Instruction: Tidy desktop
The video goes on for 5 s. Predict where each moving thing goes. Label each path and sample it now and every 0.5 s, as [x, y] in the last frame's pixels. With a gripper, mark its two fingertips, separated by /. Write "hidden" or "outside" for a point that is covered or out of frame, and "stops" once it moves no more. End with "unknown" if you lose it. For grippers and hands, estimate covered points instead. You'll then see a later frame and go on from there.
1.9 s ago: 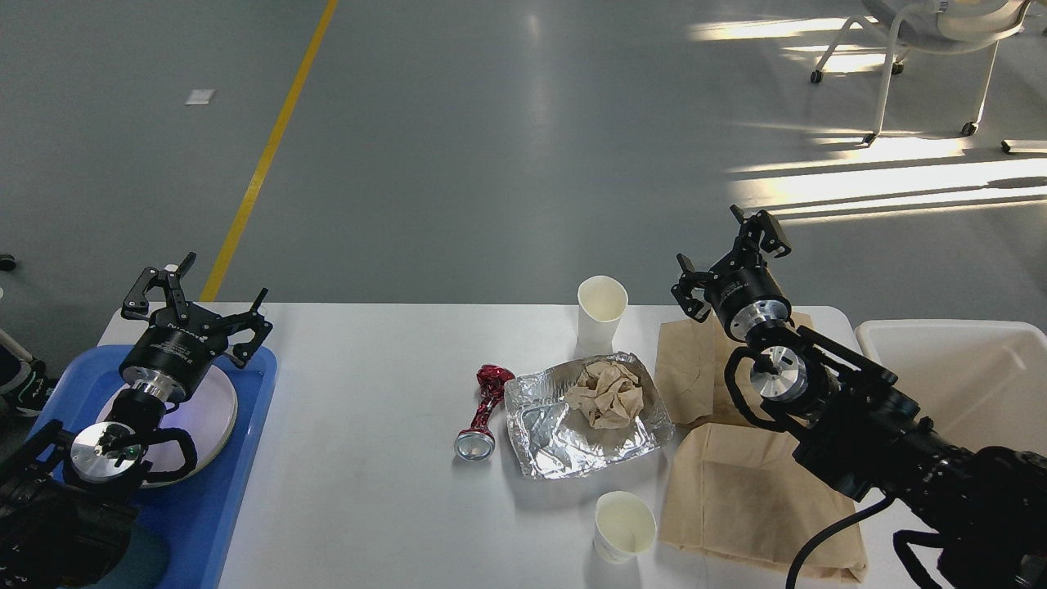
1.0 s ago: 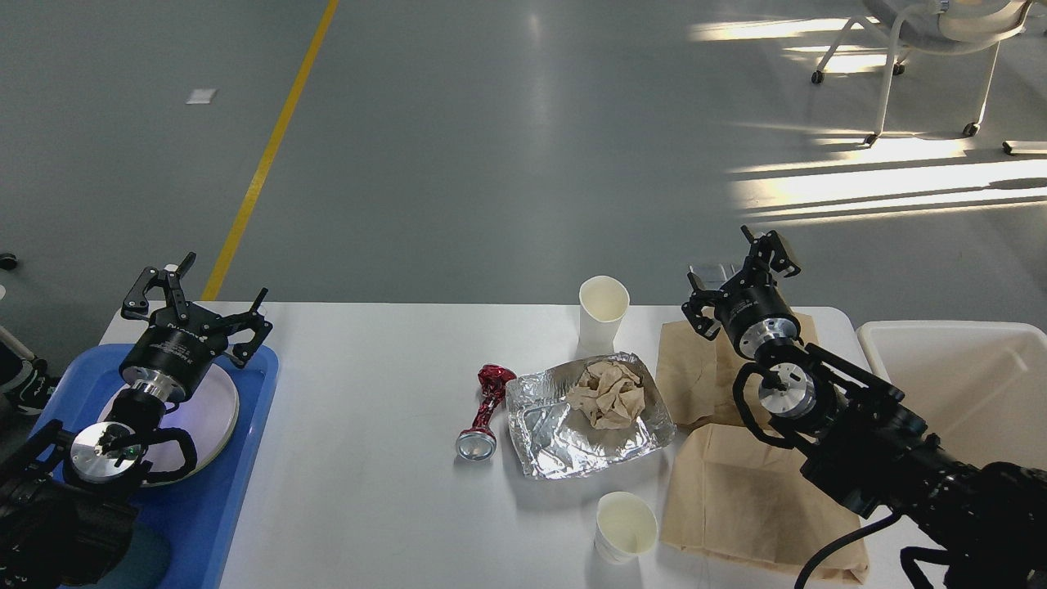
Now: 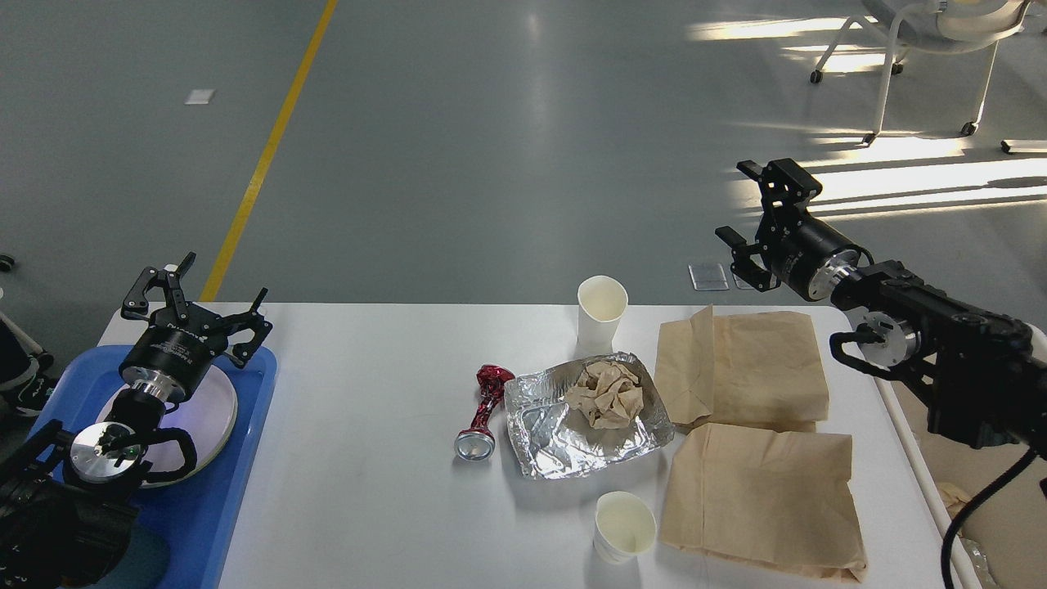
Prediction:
robot's right gripper: [750, 165]/[724, 225] [641, 206]/[667, 254] [655, 304]/[715, 314] [663, 265]/[728, 276] [661, 244]/[729, 254] [651, 241]/[729, 248] [716, 300]/[794, 298] [751, 375]/[823, 386] [737, 400]/[801, 434] [742, 418]/[800, 461] [760, 423]/[811, 460]

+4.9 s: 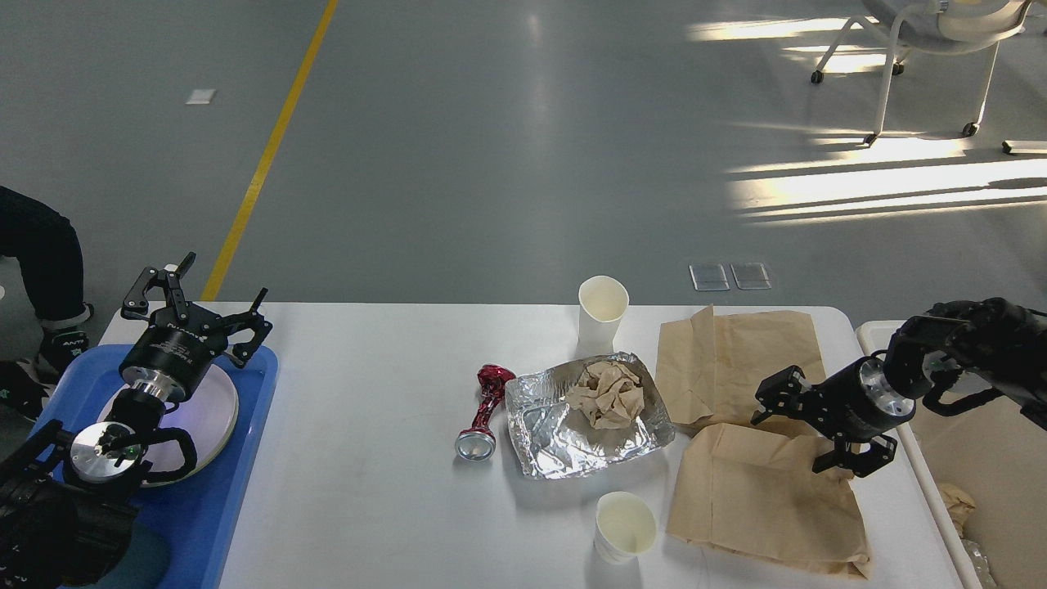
brown paper bag: [766, 499] [779, 498] [846, 513] [885, 412] [873, 161] [956, 250] [1025, 376] [966, 437] [935, 461] stops
robot's right gripper: [756, 425]/[812, 467] [789, 453]/[806, 464] [835, 478]/[835, 478] [910, 377]/[910, 377] [896, 107]/[896, 107] [968, 222]/[968, 222] outside [962, 313]/[1020, 360] [743, 211]/[810, 225] [637, 246]/[716, 250] [648, 291]/[718, 299]

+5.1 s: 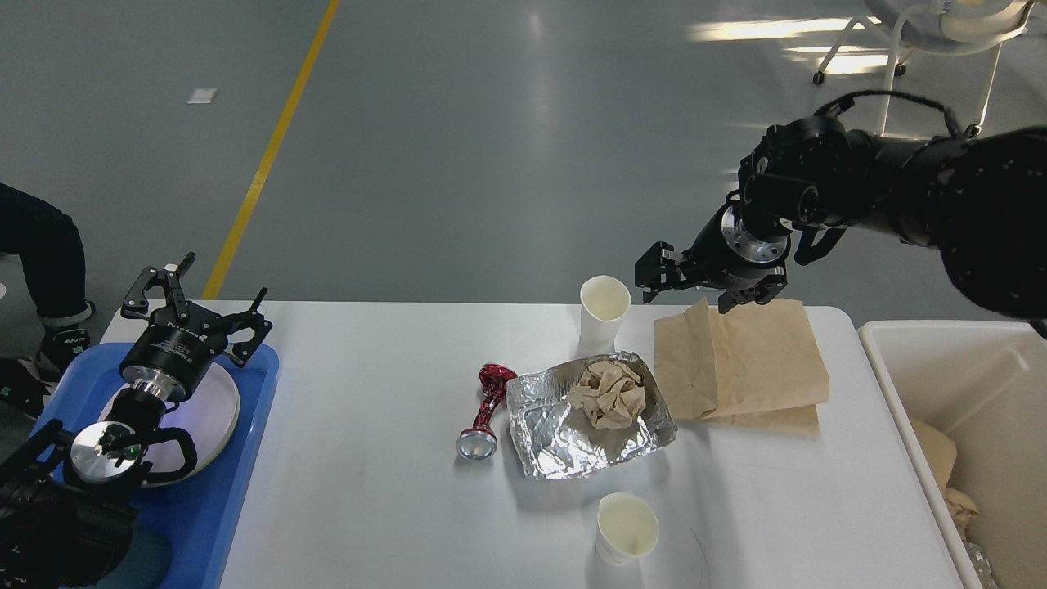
brown paper bag: [739, 366] [739, 366] [739, 366] [764, 349] [797, 326] [819, 255] [871, 159] [1001, 316] [982, 472] [973, 505] [973, 506]
robot's right gripper: [652, 303]/[720, 312] [685, 340]/[746, 350] [688, 354]/[722, 358] [712, 368]/[712, 368] [766, 330]/[766, 330] [828, 190]/[828, 190] [892, 112]/[892, 112] [1045, 265]/outside [1037, 368]/outside [866, 249]/[922, 291] [684, 223]/[757, 238]

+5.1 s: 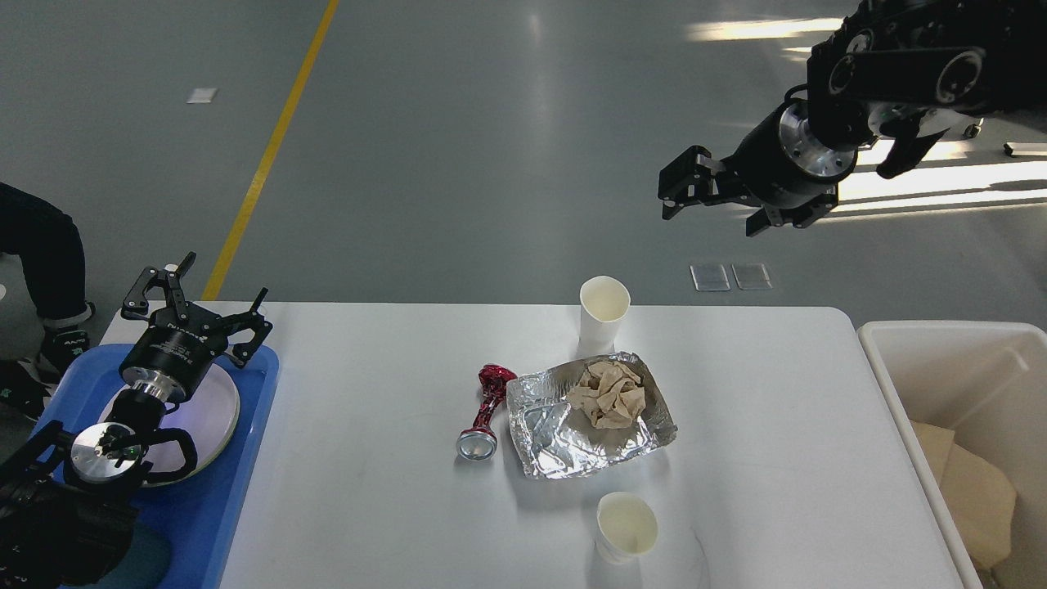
aluminium foil tray: [589, 417] [589, 417] [589, 417] [593, 420] [614, 424] [655, 406] [695, 351] [729, 274] [762, 150] [910, 247] [981, 371]
crumpled brown paper: [607, 394] [607, 394] [607, 394] [611, 396] [632, 400] [670, 384] [713, 334] [749, 260] [780, 143] [901, 263] [967, 369]
robot's right gripper: [666, 214]/[743, 228] [667, 343]/[737, 359] [669, 419]/[733, 425] [674, 435]/[714, 439] [692, 445]/[692, 445] [725, 425]/[725, 425] [784, 405]/[784, 405] [810, 316]/[810, 316] [832, 178]/[832, 178] [993, 289]/[993, 289] outside

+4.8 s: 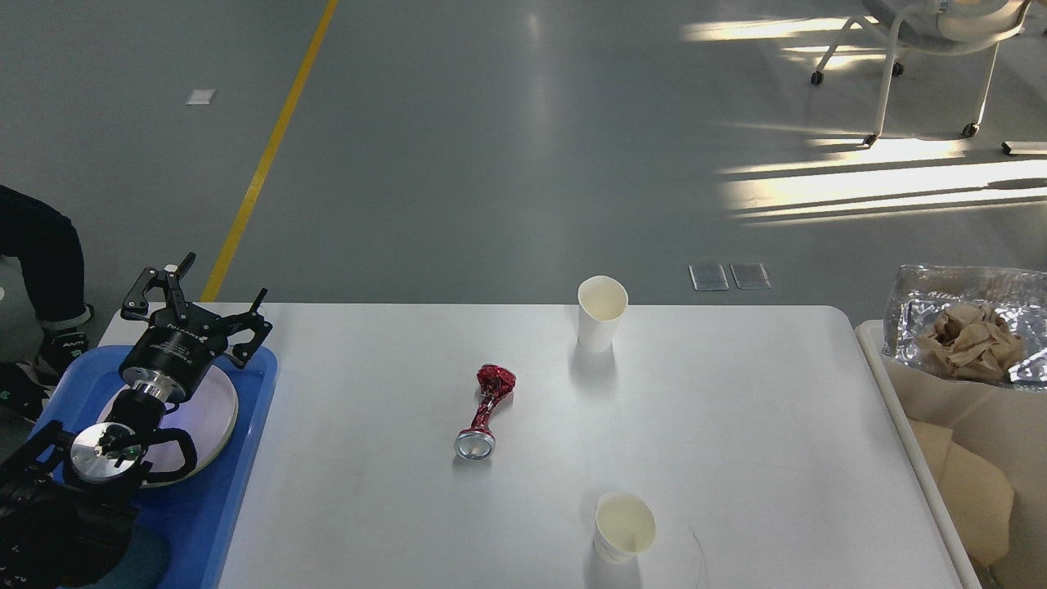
aluminium foil tray: [975, 326] [992, 452] [997, 540] [998, 551] [998, 551] [998, 551] [998, 551] [998, 551] hidden hidden hidden
crumpled brown paper: [970, 340] [960, 421] [998, 559] [1004, 581] [1004, 581] [1004, 581] [1004, 581] [1004, 581] hidden hidden hidden
robot's right gripper: outside outside [976, 328]/[1039, 372] [751, 217]/[815, 244] [659, 176]/[736, 201] [635, 243]/[699, 260] [612, 297]/[670, 312] [610, 293]/[661, 317] [626, 292]/[675, 319] [612, 299]/[658, 323] [615, 311]/[653, 333]

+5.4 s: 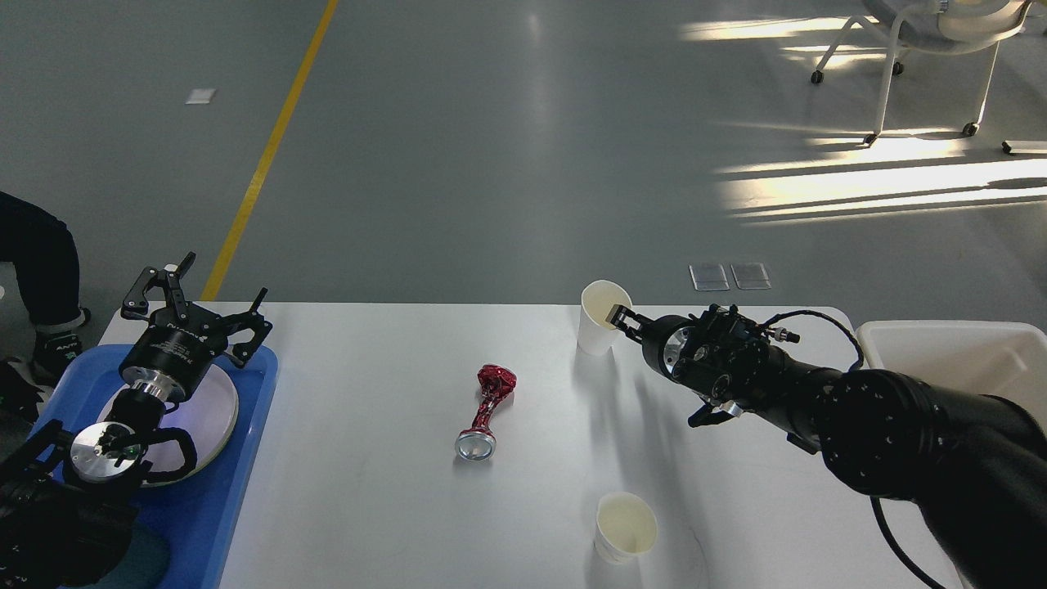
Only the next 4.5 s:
white paper cup: [602, 317] [617, 297] [668, 269] [815, 287] [962, 306] [976, 442] [990, 508] [1001, 512] stops
robot's right gripper: [624, 320]/[635, 326] [629, 329]/[630, 330] [678, 242]/[680, 244] [735, 105]/[737, 107] [999, 252]/[1004, 257] [1026, 377]/outside [908, 287]/[962, 332] [655, 254]/[722, 277] [529, 288]/[609, 303] [470, 347]/[535, 364]

